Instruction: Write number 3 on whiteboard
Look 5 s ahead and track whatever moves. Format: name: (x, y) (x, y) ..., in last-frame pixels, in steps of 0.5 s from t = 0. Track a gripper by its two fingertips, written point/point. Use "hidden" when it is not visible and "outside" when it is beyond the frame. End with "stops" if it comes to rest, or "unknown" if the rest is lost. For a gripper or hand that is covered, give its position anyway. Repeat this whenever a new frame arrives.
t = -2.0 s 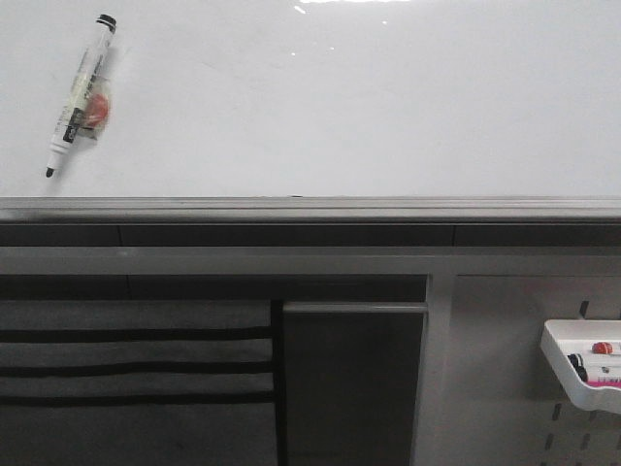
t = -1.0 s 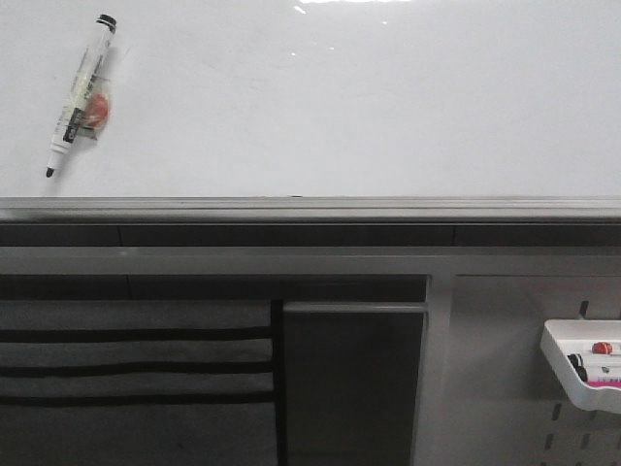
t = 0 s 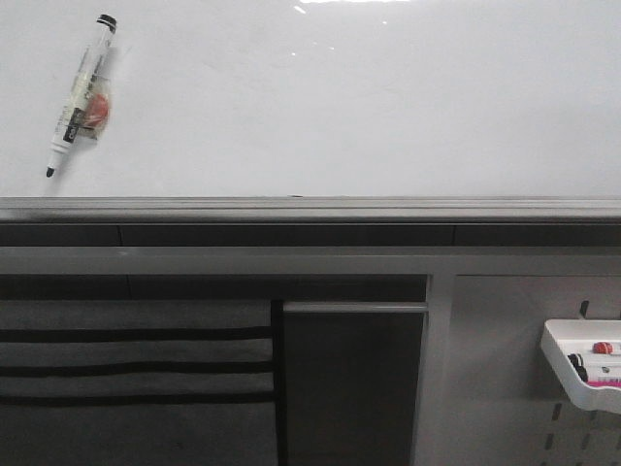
whiteboard marker with taped red magnet: (83, 96) (83, 96) (83, 96) (83, 96) (83, 96) (83, 96) (85, 96) (89, 96) (70, 81) (165, 78) (212, 92)
left gripper: outside outside outside outside outside outside (79, 146)/(77, 115) (91, 148)/(101, 121) (38, 146)/(32, 119) (98, 160)/(107, 117) (135, 184)/(147, 121)

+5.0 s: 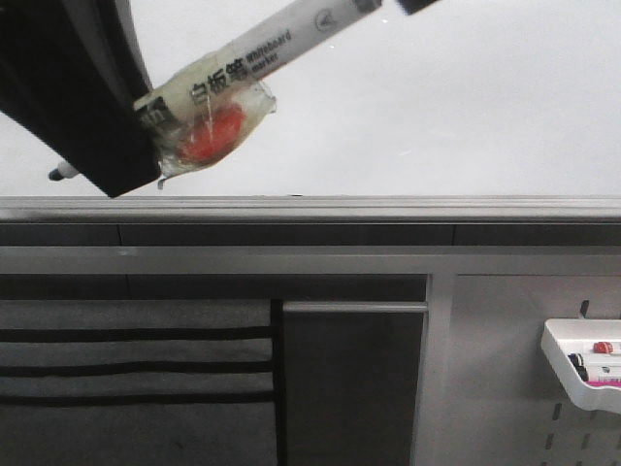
whiteboard marker with taped red magnet: (213, 92) (213, 92) (213, 91) (310, 31) (454, 24) (545, 29) (407, 25) (392, 70) (399, 78) (390, 112) (401, 111)
left gripper: (136, 184)/(147, 121) (136, 184)/(147, 121) (134, 186)/(147, 121) (106, 68)/(120, 36) outside outside outside outside outside outside outside
right gripper: (409, 12)/(400, 1) (231, 105)/(214, 68) (239, 102)/(223, 65) (359, 28)/(345, 14) (503, 16)/(493, 2) (589, 21)/(579, 3) (451, 21)/(430, 11) (416, 68)/(392, 57) (424, 78)/(399, 66) (416, 112)/(391, 101) (428, 109)/(403, 99)

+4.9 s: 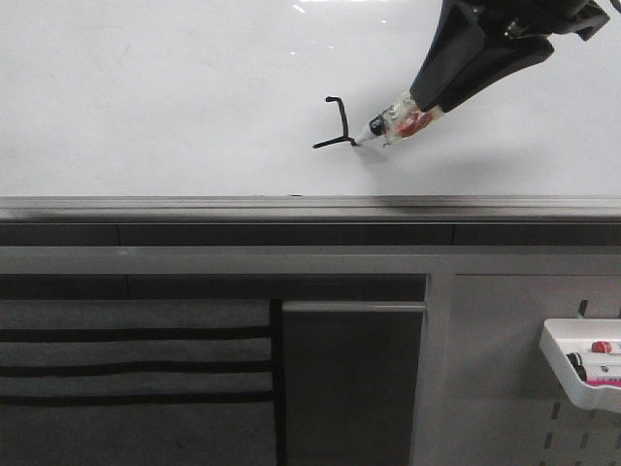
whiteboard marker with taped red magnet: (414, 111) (341, 111) (455, 3) (515, 7) (450, 25) (378, 47) (361, 66) (260, 52) (156, 56) (93, 89) (63, 106)
left gripper: outside outside outside outside (95, 47)/(116, 6) (154, 75)/(170, 28) (254, 123)/(261, 67) (227, 108)/(229, 65) (148, 101)/(151, 61) (97, 130)/(104, 75) (79, 148)/(78, 88)
right gripper: (441, 109)/(416, 99) (364, 110)/(340, 99) outside (609, 10)/(600, 1) (516, 34)/(498, 8) (437, 61)/(414, 24) (415, 80)/(392, 41) outside outside (604, 3)/(611, 1) outside

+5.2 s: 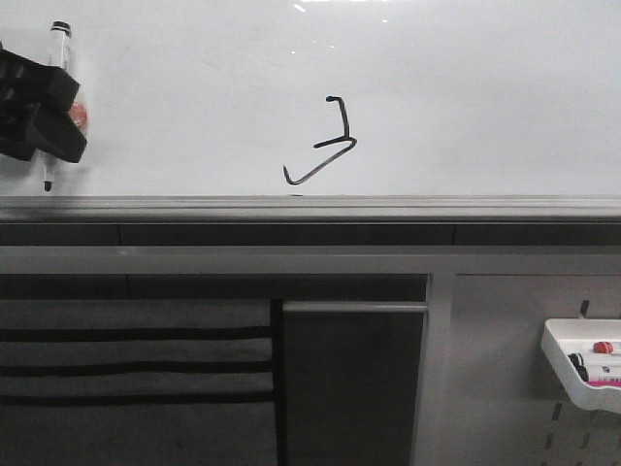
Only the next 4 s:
left gripper: (82, 151)/(74, 93) (16, 80)/(21, 62) outside outside outside outside outside outside outside

